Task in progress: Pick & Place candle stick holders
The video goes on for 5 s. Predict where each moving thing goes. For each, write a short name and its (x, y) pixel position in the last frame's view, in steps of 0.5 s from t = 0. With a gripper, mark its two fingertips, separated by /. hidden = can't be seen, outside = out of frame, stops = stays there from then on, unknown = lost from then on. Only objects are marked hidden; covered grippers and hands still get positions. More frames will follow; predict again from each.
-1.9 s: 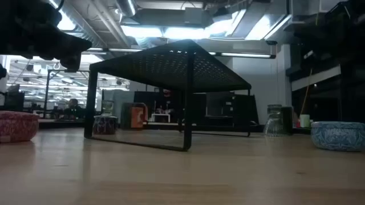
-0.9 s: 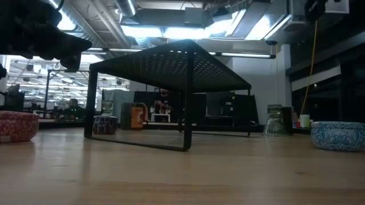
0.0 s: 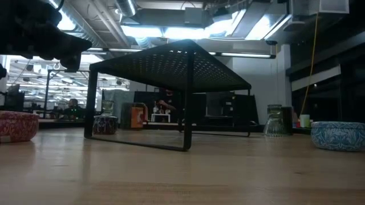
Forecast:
robot's right gripper: outside (250, 12)/(251, 13) (266, 48)/(271, 51) (259, 58)/(270, 64) (264, 72)/(280, 77) (264, 78)/(282, 79) (269, 94)/(287, 94) (269, 104)/(287, 102) (271, 110)/(289, 107) (272, 109)/(291, 106) (276, 109)/(291, 105)

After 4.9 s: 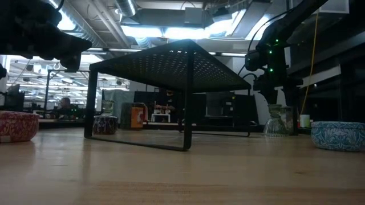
patterned glass candle jar: (286, 121) (287, 121) (288, 121) (288, 121) (289, 121) (289, 121) (286, 121) (279, 106) (268, 86) (249, 64) (233, 52)
robot's right gripper: (274, 109)/(290, 106) (275, 110)/(291, 107) (275, 111)/(291, 108) (275, 105)/(291, 101) (278, 108)/(295, 104) (279, 114)/(297, 112) (275, 116)/(292, 115) (273, 107)/(289, 106) (260, 78)/(273, 78) (243, 53)/(252, 57) (225, 41)/(232, 50)

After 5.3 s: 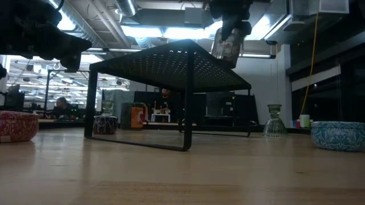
patterned glass candle jar: (226, 48) (225, 55) (224, 59) (223, 61) stops
robot's right gripper: (223, 36)/(230, 46) (220, 46)/(227, 56) (219, 53)/(226, 61) (220, 53)/(227, 61) (219, 52)/(226, 61) (214, 43)/(222, 53) (221, 27)/(227, 37) (236, 22)/(239, 33) (279, 32)/(273, 43) (293, 46)/(290, 55) (277, 61)/(286, 65)

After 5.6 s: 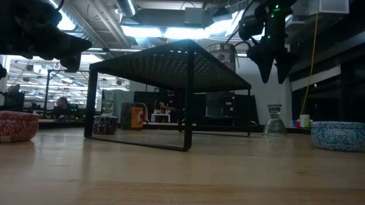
ribbed glass candlestick holder: (275, 121) (275, 121) (275, 121) (275, 121) (275, 121) (275, 121) (275, 108) (275, 87) (274, 65) (271, 51) (265, 39)
robot's right gripper: (264, 81)/(281, 83) (262, 100)/(281, 102) (266, 111)/(284, 112) (266, 112)/(278, 112) (267, 112)/(276, 112) (267, 112)/(276, 112) (268, 102)/(275, 102) (262, 79)/(269, 81) (267, 53)/(273, 55) (266, 30)/(269, 37) (261, 14)/(262, 25)

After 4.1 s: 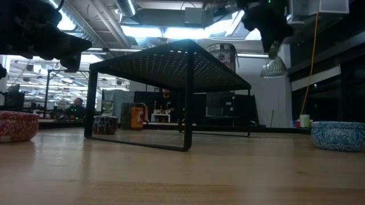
ribbed glass candlestick holder: (274, 61) (270, 49) (262, 36) (213, 29) (195, 48) (193, 54) (194, 55) stops
robot's right gripper: (266, 47)/(271, 50) (267, 28)/(269, 35) (255, 9)/(256, 20) (208, 6)/(210, 17) (189, 31)/(192, 38) (187, 37)/(191, 44) (188, 39)/(192, 45) (183, 37)/(188, 45) (182, 23)/(188, 35) (203, 18)/(206, 27) (212, 34)/(213, 36)

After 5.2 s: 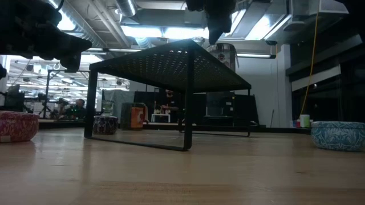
robot's right gripper: (211, 40)/(211, 41) (204, 41)/(204, 41) (197, 41)/(197, 41) (208, 41)/(208, 41) (216, 28)/(216, 28) (243, 27)/(243, 27) (286, 35)/(286, 36) (333, 10)/(326, 15) outside/(364, 14) outside outside

